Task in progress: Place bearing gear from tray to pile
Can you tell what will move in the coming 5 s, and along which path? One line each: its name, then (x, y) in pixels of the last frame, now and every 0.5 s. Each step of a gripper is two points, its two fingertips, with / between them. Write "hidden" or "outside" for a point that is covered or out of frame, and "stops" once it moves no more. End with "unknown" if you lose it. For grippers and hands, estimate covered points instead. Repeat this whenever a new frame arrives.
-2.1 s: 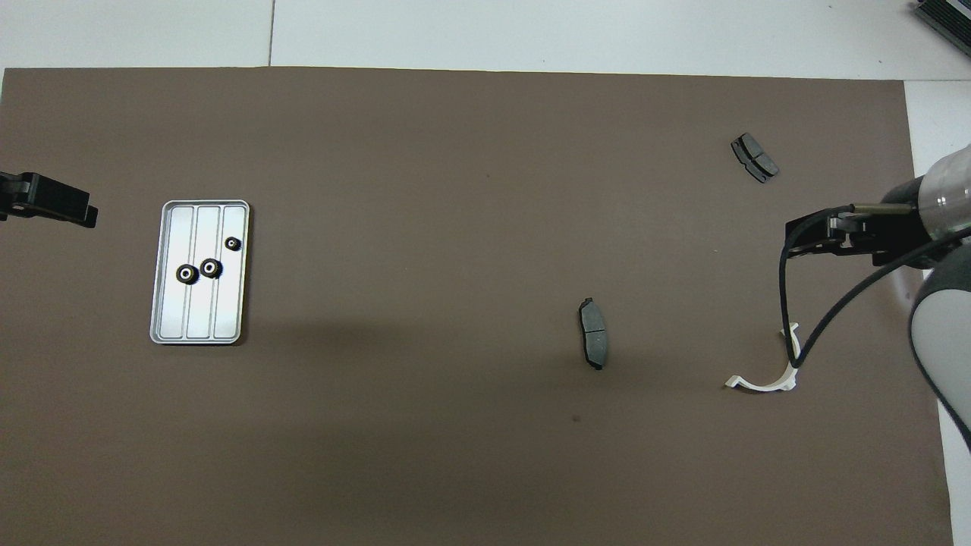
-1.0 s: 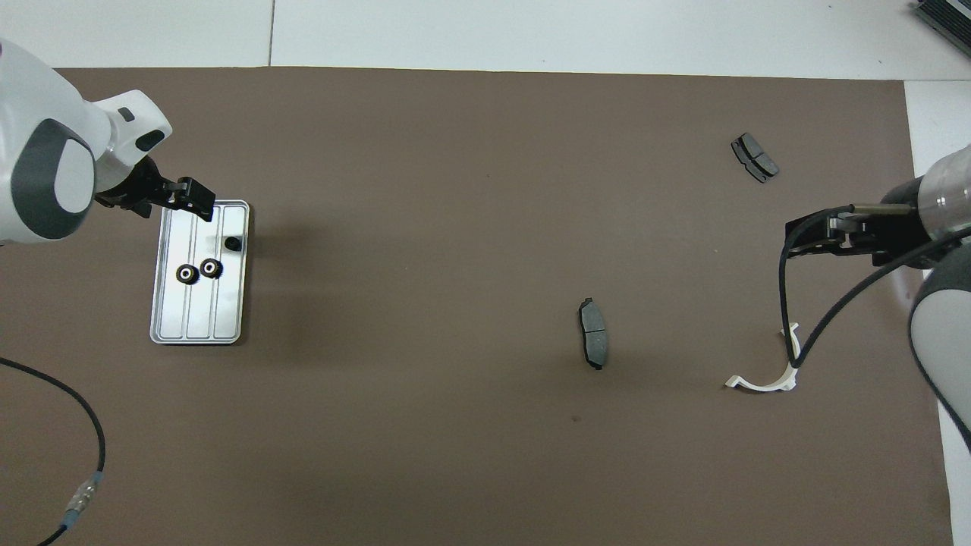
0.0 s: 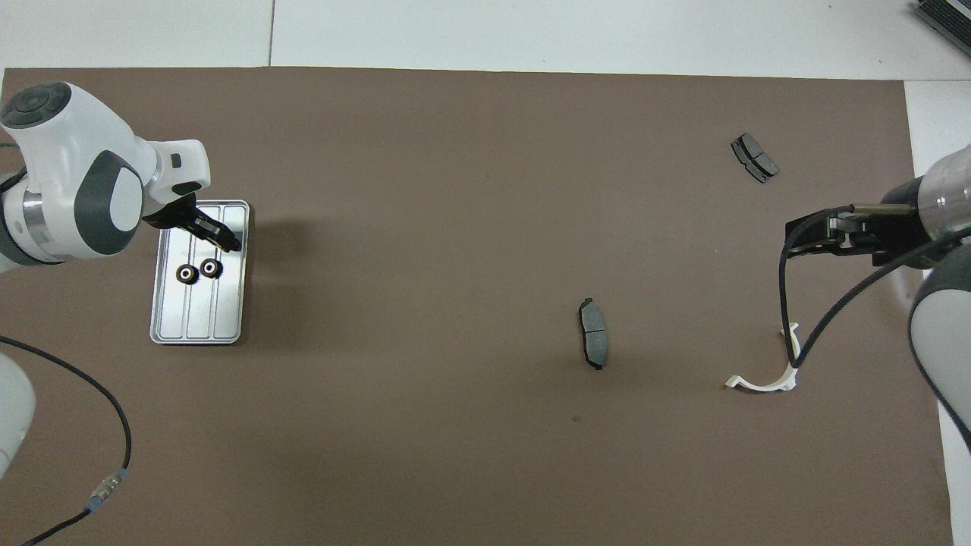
small black bearing gear: (232, 243) (232, 243) (232, 243) (234, 249) (234, 248) (240, 227) (322, 213) (406, 234) (441, 268) stops
robot's left gripper: (228, 244)/(202, 231) (229, 248)/(214, 240) (234, 252)/(220, 244) (234, 251)/(223, 245) (233, 251)/(223, 246) (229, 229)/(218, 224) (312, 216)/(299, 216) (419, 246)/(406, 249) (447, 266)/(431, 268) (440, 239)/(405, 246) (309, 206)/(278, 208)
robot's right gripper: (873, 255)/(791, 249) (873, 255)/(791, 249) (873, 255)/(791, 249) (873, 255)/(791, 249) (873, 255)/(791, 249) (873, 255)/(791, 249) (873, 256)/(791, 249) (875, 256)/(792, 249) (863, 254)/(783, 247) (801, 251)/(725, 247) (662, 245)/(597, 243)

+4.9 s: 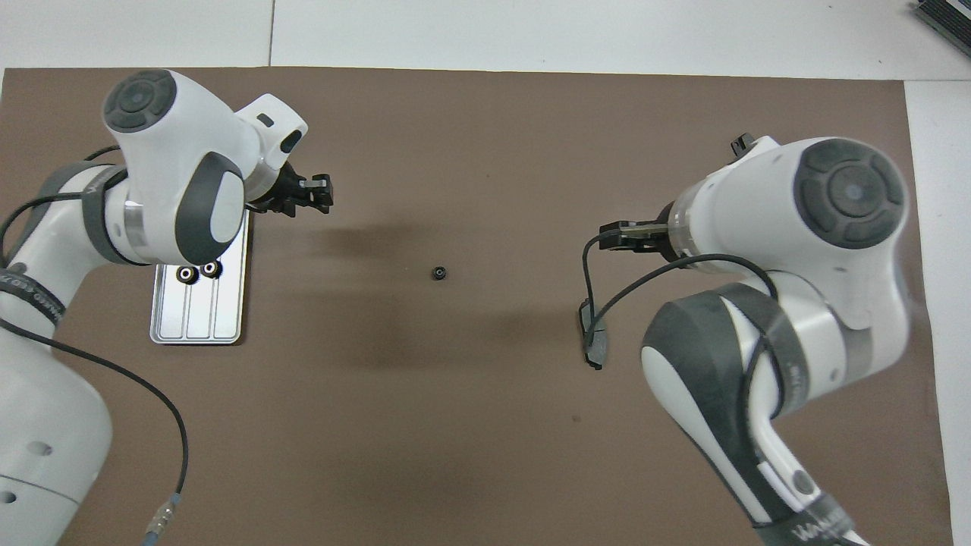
black bearing gear: (211, 268) (211, 268) (211, 268) (211, 268) (211, 269) (214, 271) (217, 273) (217, 267) (229, 241) (304, 230) (415, 254)
robot's left gripper: (323, 204)/(292, 208) (231, 223)/(209, 218) (202, 238)/(185, 228) (211, 259)/(193, 247) (215, 277)/(192, 262) (219, 282)/(198, 267) (216, 280)/(201, 270) (216, 275)/(202, 266) (223, 244)/(208, 237) (307, 231)/(288, 230) (430, 260)/(410, 263)
robot's right gripper: (680, 243)/(613, 242) (570, 262)/(511, 254) (504, 270)/(450, 258) (474, 261)/(423, 248) (461, 269)/(418, 259) (459, 276)/(420, 268) (453, 275)/(424, 269) (446, 271)/(434, 269) (478, 246)/(465, 243) (615, 238)/(602, 236) (693, 222)/(680, 221)

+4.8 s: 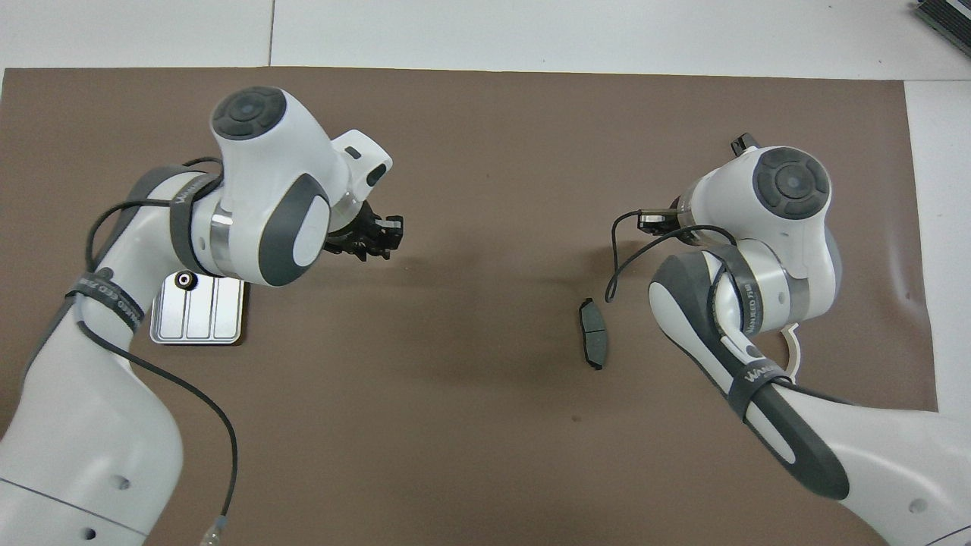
black bearing gear: (387, 240) (456, 276) (452, 279) (452, 279) (452, 279) hidden hidden hidden hidden hidden hidden
robot's left gripper: (382, 249)/(362, 251) (467, 270)/(444, 274) (476, 252)/(434, 263) (346, 211)/(302, 218) (242, 227)/(200, 223) (201, 237)/(163, 223) (201, 262)/(167, 247) (198, 278)/(165, 263) (199, 284)/(173, 271) stops
robot's right gripper: (670, 231)/(656, 230) (697, 199)/(684, 197) (687, 178)/(671, 175) (694, 179)/(643, 174) (594, 211)/(541, 200) (499, 265)/(447, 251) (487, 271)/(437, 261) (480, 269)/(440, 261) (474, 278)/(440, 272) (462, 276)/(443, 273) (517, 239)/(497, 235)

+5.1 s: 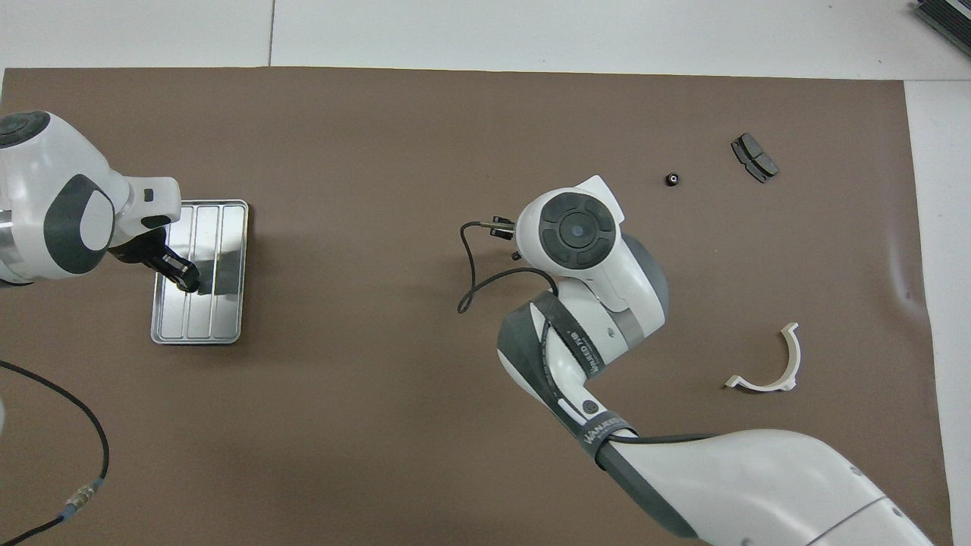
black bearing gear: (188, 282) (183, 265) (247, 239) (366, 247) (446, 260) (457, 262) (457, 262) (457, 262) hidden hidden hidden
robot's left gripper: (191, 284)/(176, 276) (188, 273)/(172, 266) (246, 238)/(227, 235) (374, 246)/(353, 248) (463, 257)/(444, 262) (479, 237)/(430, 250) (391, 181)/(331, 200) (220, 197)/(143, 209) (124, 236)/(36, 241) (129, 258)/(41, 261) (134, 278)/(48, 281)
robot's right gripper: (538, 239)/(519, 235) (650, 253)/(630, 252) (740, 265)/(720, 266) (781, 279)/(761, 281) (796, 266)/(749, 270) (740, 235)/(683, 232) (623, 237)/(567, 227) (524, 246)/(471, 232) (488, 242)/(436, 229) (477, 265)/(431, 257) (474, 264)/(439, 259)

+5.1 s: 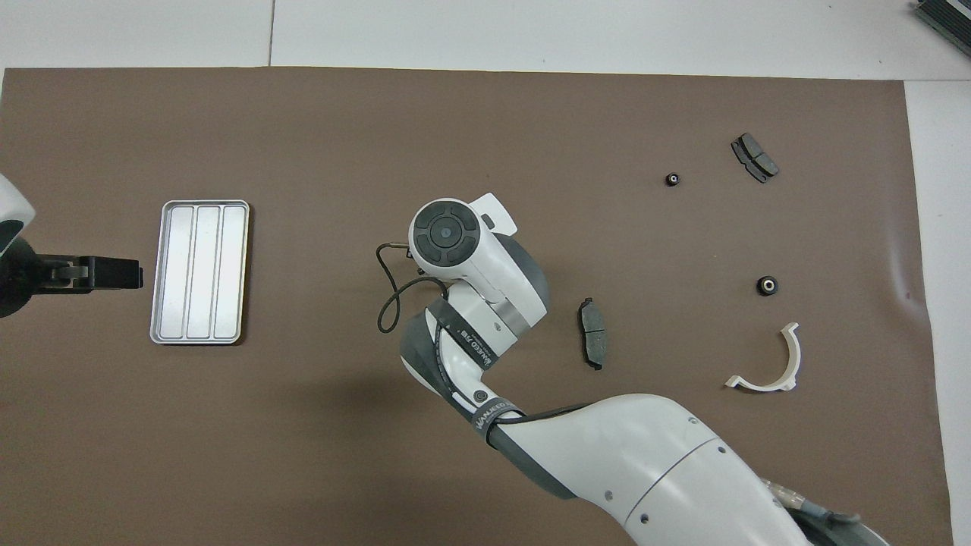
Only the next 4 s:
robot's left gripper: (133, 276)/(48, 279) (121, 231)/(34, 235) (123, 196)/(36, 200) (137, 185)/(54, 189) (176, 206)/(102, 209) (172, 196)/(97, 199) (141, 217)/(56, 221) (126, 219)/(38, 223) (129, 221)/(41, 225)
robot's right gripper: (473, 263)/(442, 258) (473, 251)/(454, 248) (563, 256)/(543, 252) (657, 299)/(637, 296) (711, 306)/(691, 306) (743, 289)/(687, 288) (811, 233)/(741, 230) (868, 233)/(784, 228) (858, 260)/(777, 255)

